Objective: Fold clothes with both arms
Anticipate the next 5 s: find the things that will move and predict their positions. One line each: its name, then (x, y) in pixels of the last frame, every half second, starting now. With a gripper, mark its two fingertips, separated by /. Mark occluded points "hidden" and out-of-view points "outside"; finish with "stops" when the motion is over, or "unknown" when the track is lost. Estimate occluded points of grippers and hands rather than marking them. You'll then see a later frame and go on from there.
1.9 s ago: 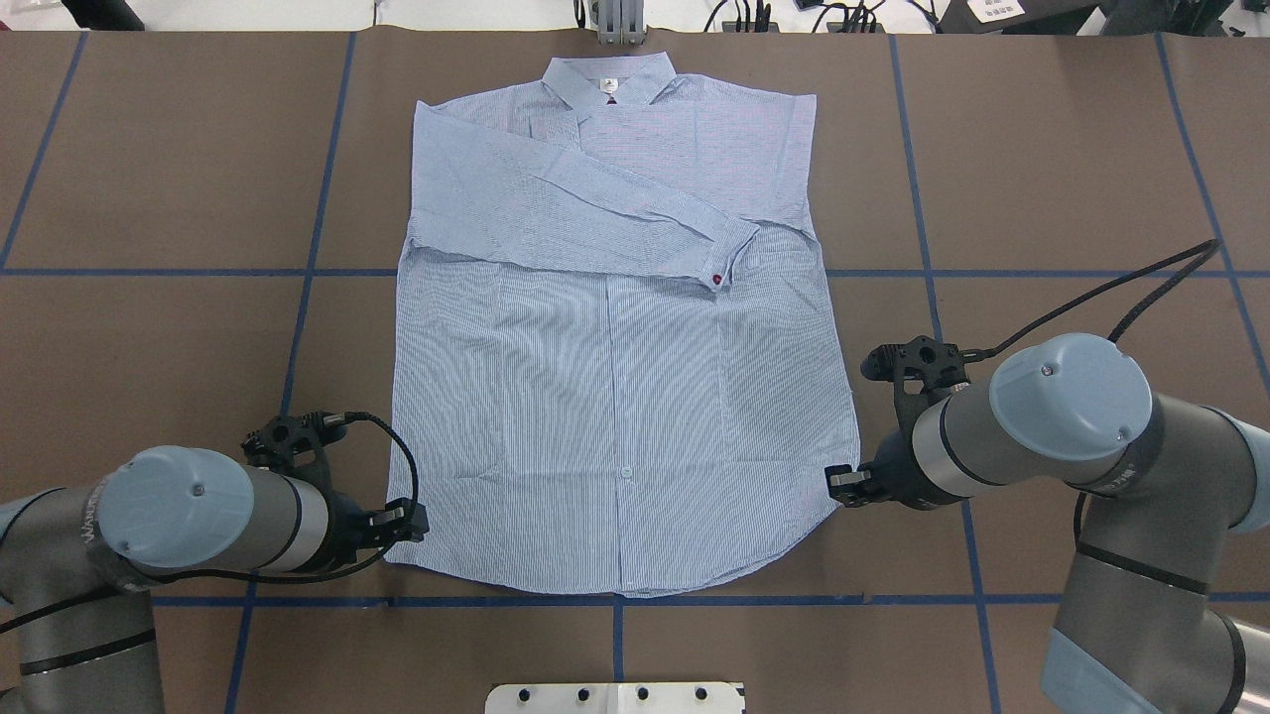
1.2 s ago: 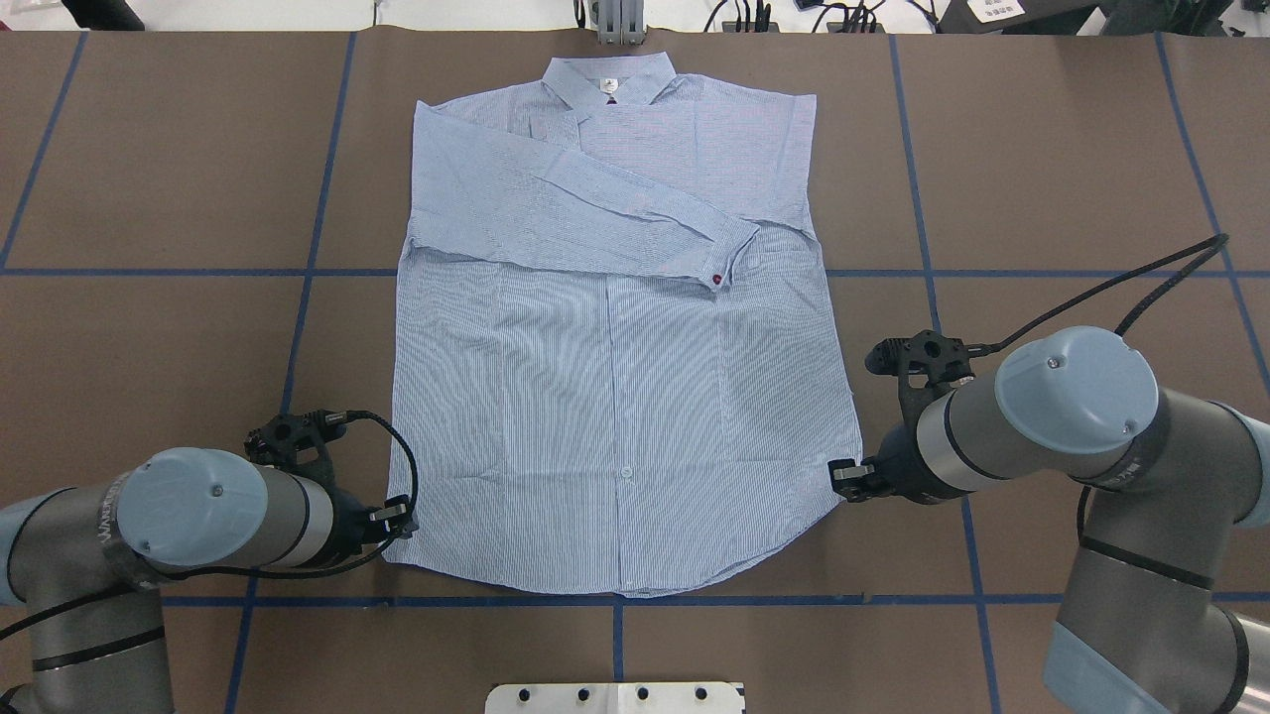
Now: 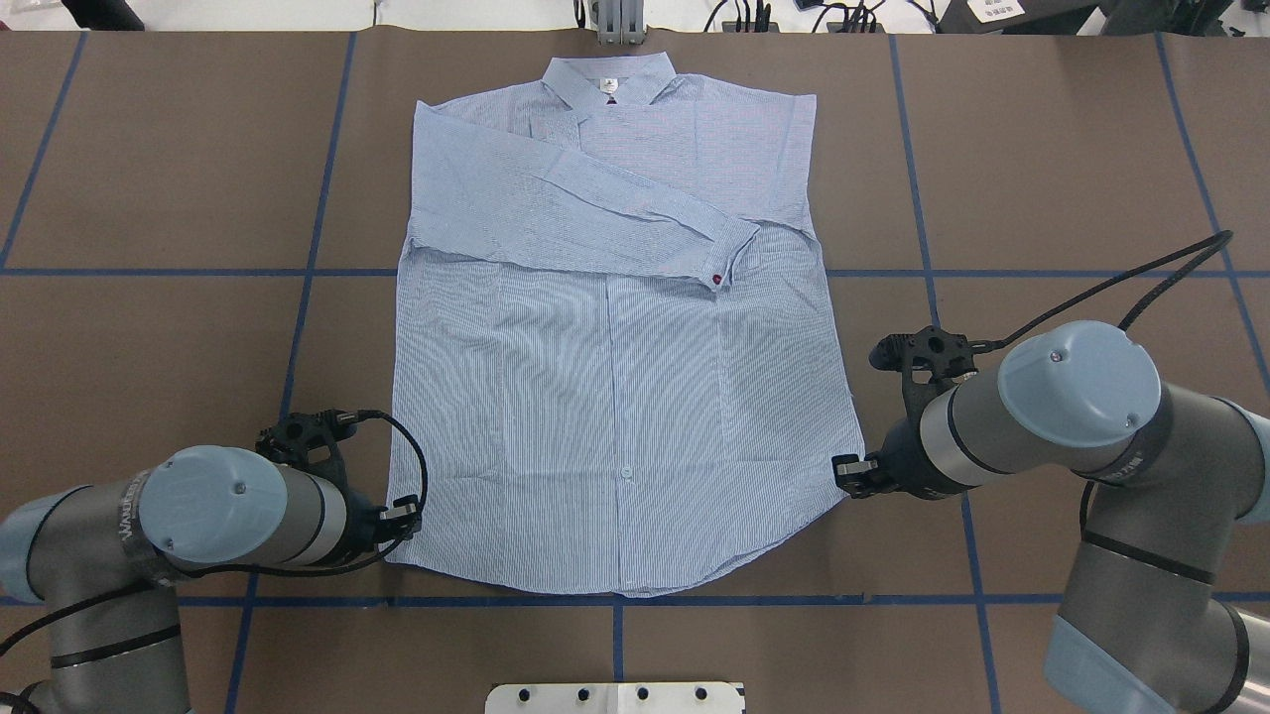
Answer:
light blue striped shirt: (615, 337) (615, 337) (615, 337) (615, 337) (615, 337) (615, 337) (615, 337) (615, 338) (615, 341) (619, 389) (624, 439)
robot's left gripper: (374, 541)/(409, 530) (383, 539)/(409, 531) (390, 537)/(403, 533) (385, 538)/(399, 534) (383, 539)/(397, 535) (387, 546)/(401, 541) (388, 549)/(400, 545) (399, 544)/(400, 544) (396, 557)/(398, 556) (385, 618)/(386, 618) outside
robot's right gripper: (854, 488)/(856, 488) (855, 487)/(858, 487) (857, 486)/(859, 485) (857, 486)/(859, 486) (858, 486)/(860, 485) (858, 485)/(860, 485) (860, 482)/(862, 482) (861, 479)/(863, 478) (863, 487)/(865, 487) (921, 547)/(923, 547) (953, 631)/(956, 631)

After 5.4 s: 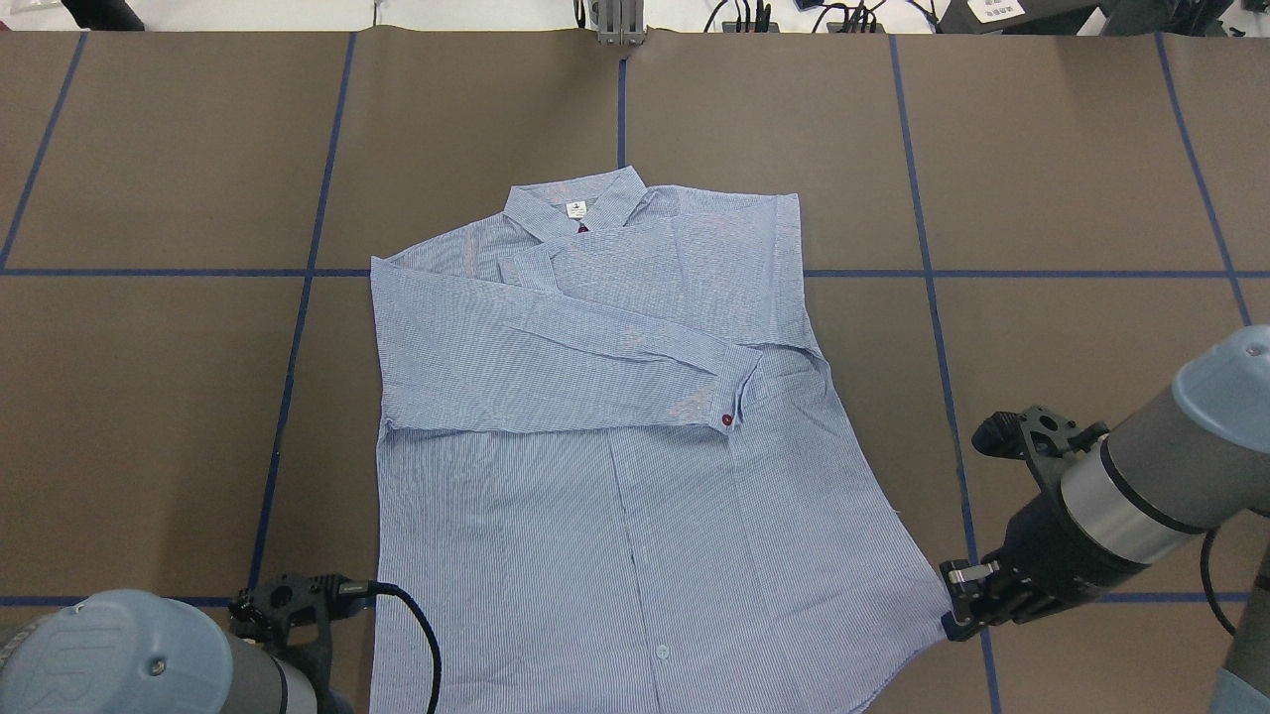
light blue striped shirt: (627, 480) (618, 430) (609, 383) (607, 368) (606, 358) (596, 341) (593, 331) (590, 321) (588, 310) (585, 299) (585, 299)
robot's left gripper: outside (375, 640)/(376, 640) (357, 533)/(359, 533) (363, 449)/(365, 448) (344, 362)/(346, 361) (363, 299)/(364, 298) (360, 251)/(362, 250) (349, 221)/(350, 221) stops
robot's right gripper: (949, 632)/(951, 632) (889, 504)/(891, 505) (880, 415)/(883, 416) (839, 341)/(841, 342) (810, 273)/(812, 273) (784, 218)/(786, 218) (777, 169)/(780, 170) (777, 153)/(779, 153) (780, 158)/(781, 158) stops

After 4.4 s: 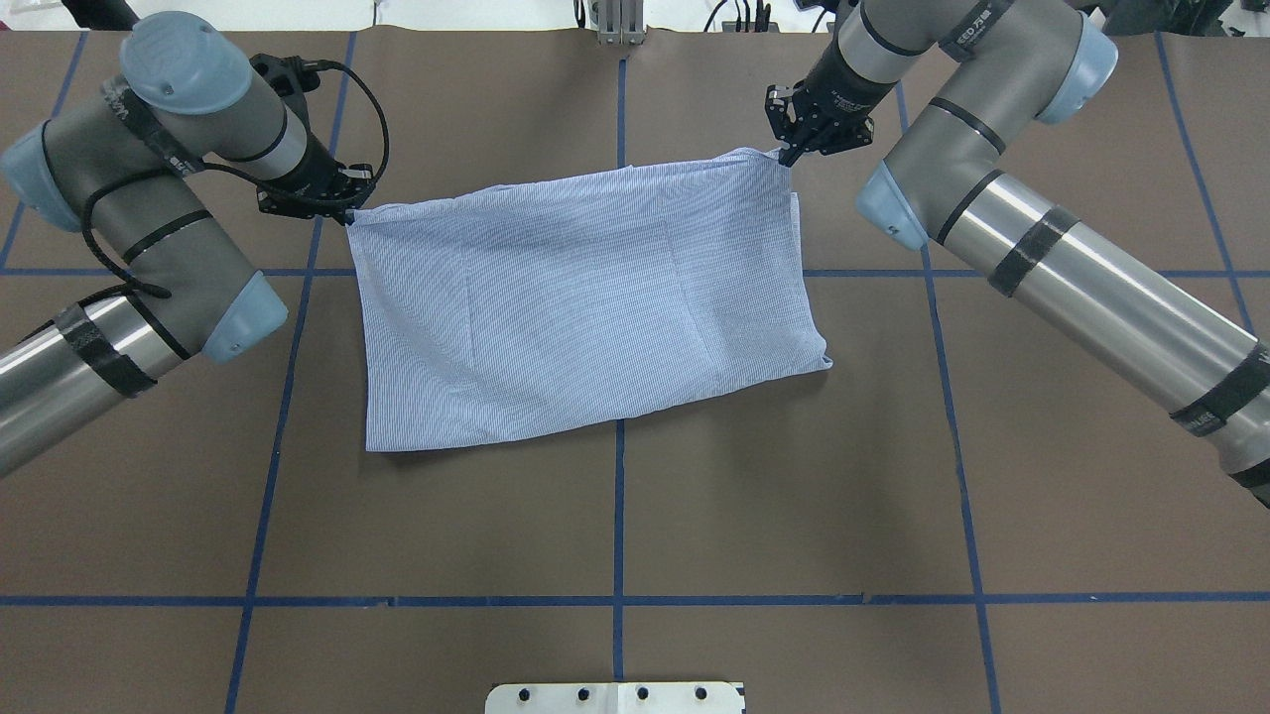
light blue striped shirt: (585, 299) (585, 299) (585, 299) (585, 299) (585, 299) (585, 299) (585, 299) (586, 299) (591, 302) (624, 320) (702, 383)
robot's left gripper: (348, 219)/(349, 219) (353, 217)/(354, 216) (328, 218)/(375, 209) (317, 214)/(388, 199) (324, 207)/(396, 191) (329, 203)/(401, 185) stops
robot's right gripper: (783, 160)/(785, 161) (784, 162)/(786, 162) (771, 154)/(804, 164) (756, 155)/(821, 176) (766, 245)/(831, 261) (776, 310)/(841, 322) (774, 333)/(828, 341) (799, 341)/(802, 342) (820, 364)/(821, 364) (856, 409)/(857, 410) (944, 502)/(945, 502)

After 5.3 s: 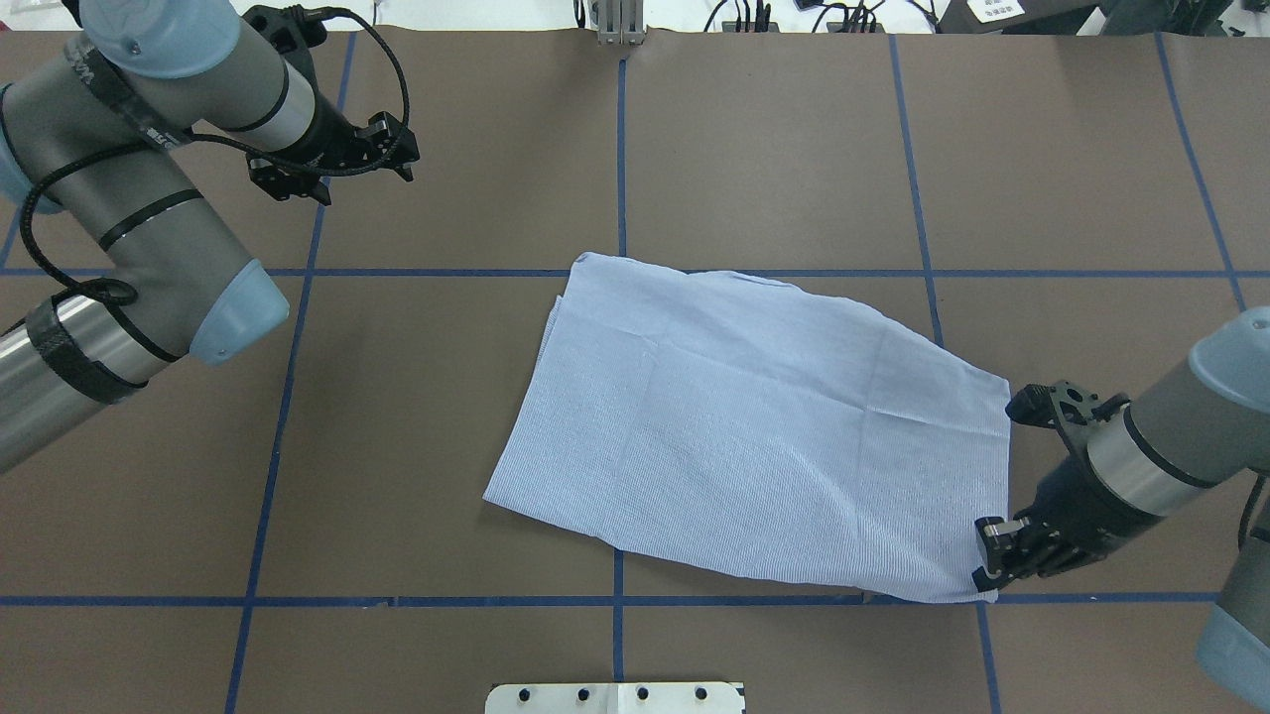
light blue striped shirt: (758, 432) (797, 506) (814, 532) (814, 532) (814, 533) (814, 534) (814, 534) (814, 534) (814, 534) (801, 526) (776, 505)
robot's left gripper: (332, 197)/(406, 176) (334, 198)/(410, 175) (338, 202)/(414, 180) (382, 255)/(459, 236) (456, 403)/(533, 381) (487, 498)/(559, 475) (504, 558)/(568, 539) (516, 548)/(568, 533) (539, 542)/(549, 539) (545, 525)/(547, 524) (506, 416)/(507, 416)
robot's right gripper: (977, 585)/(978, 585) outside outside (995, 659)/(1060, 676) (968, 467)/(1044, 498) (961, 355)/(1031, 391) (959, 339)/(1028, 375) stops

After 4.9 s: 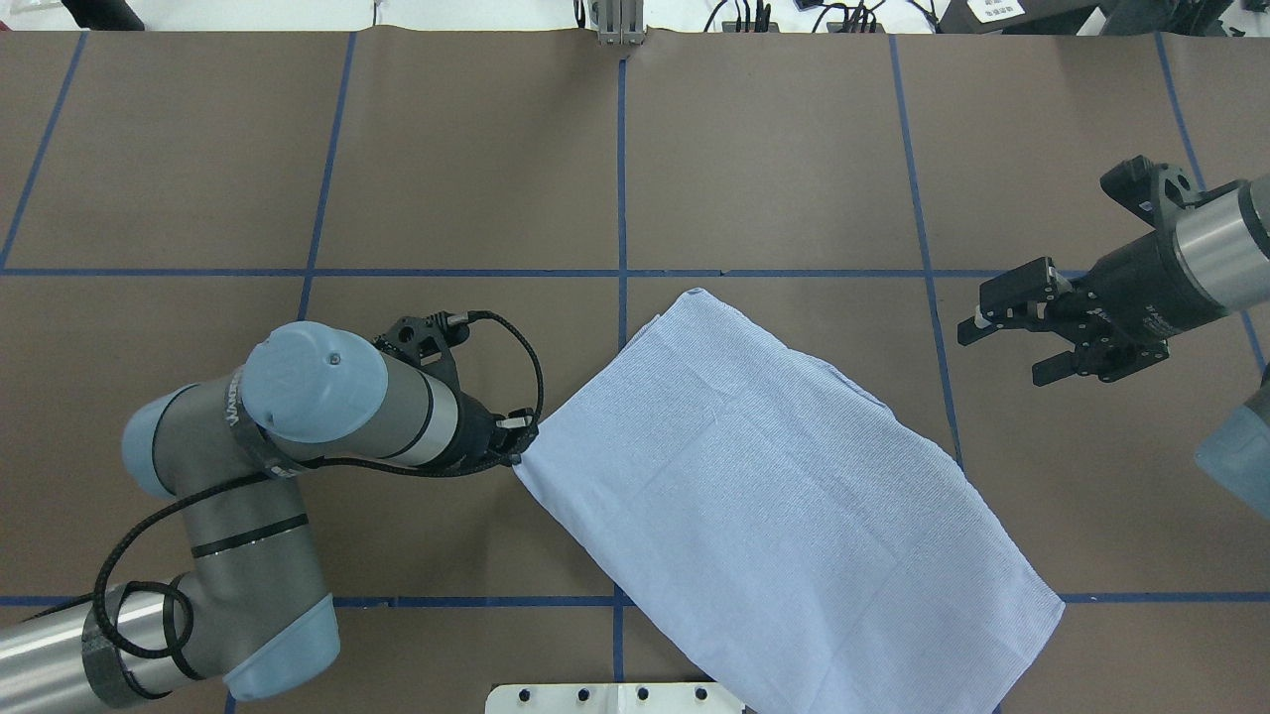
light blue striped shirt: (788, 518) (748, 472) (715, 415) (685, 362) (670, 337) stops
robot's left gripper: (515, 455)/(517, 454) (518, 319)/(519, 319) (543, 205)/(544, 205) (539, 137)/(540, 137) (538, 113)/(539, 113) (526, 111)/(555, 106) (495, 140)/(559, 127) (443, 222)/(509, 204) (451, 371)/(521, 351) (497, 490)/(567, 469) (515, 517)/(571, 501)
robot's right gripper: (960, 338)/(1029, 374) (960, 334)/(1029, 371) (964, 327)/(1033, 364) (968, 318)/(1037, 355) (967, 315)/(1036, 352) (962, 309)/(1031, 346) (943, 291)/(1011, 327) (938, 279)/(1006, 315) stops

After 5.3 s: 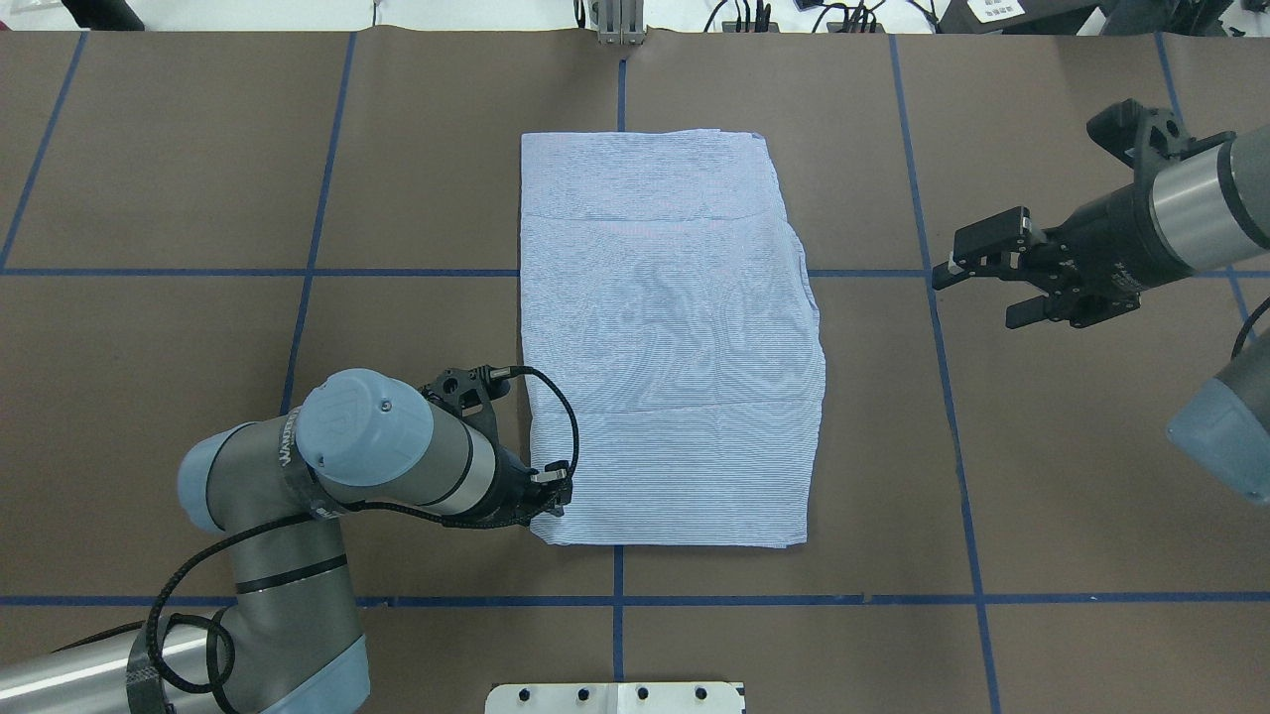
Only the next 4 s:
robot's right gripper: (934, 282)/(1003, 317) (933, 283)/(1002, 318) (931, 287)/(1000, 321) (884, 332)/(955, 362) (785, 410)/(857, 444) (708, 465)/(778, 509) (711, 483)/(778, 527) (716, 501)/(783, 544) (719, 518)/(785, 560)

